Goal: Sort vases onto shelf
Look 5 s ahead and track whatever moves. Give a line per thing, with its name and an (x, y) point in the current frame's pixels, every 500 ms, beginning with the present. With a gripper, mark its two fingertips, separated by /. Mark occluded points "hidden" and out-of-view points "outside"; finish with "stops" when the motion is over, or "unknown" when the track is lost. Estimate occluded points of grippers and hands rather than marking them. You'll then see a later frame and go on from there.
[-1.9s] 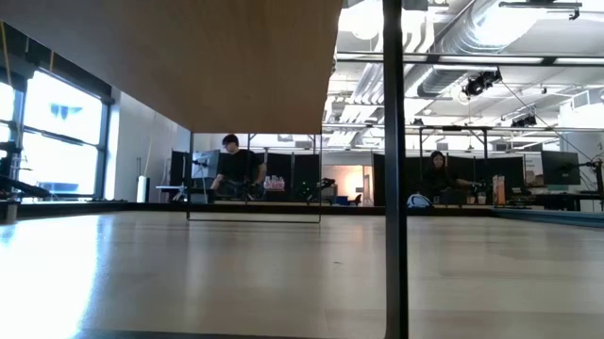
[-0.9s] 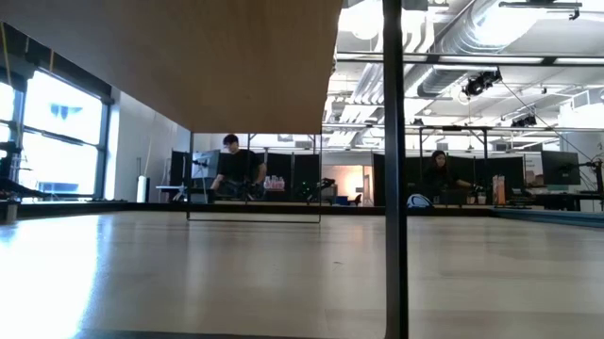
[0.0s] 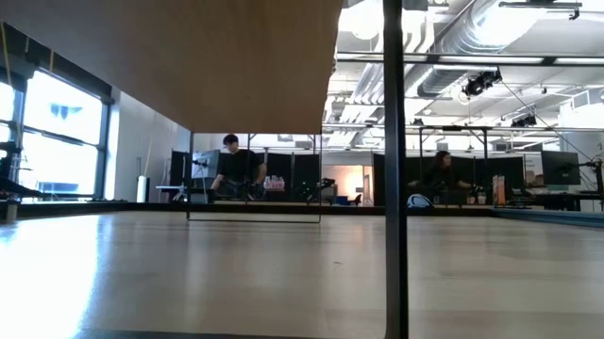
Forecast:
robot's left gripper: outside outside outside (172, 2)/outside (176, 1)/outside (179, 7)/(172, 3) (183, 10)/(169, 1) (189, 7)/outside outside outside outside

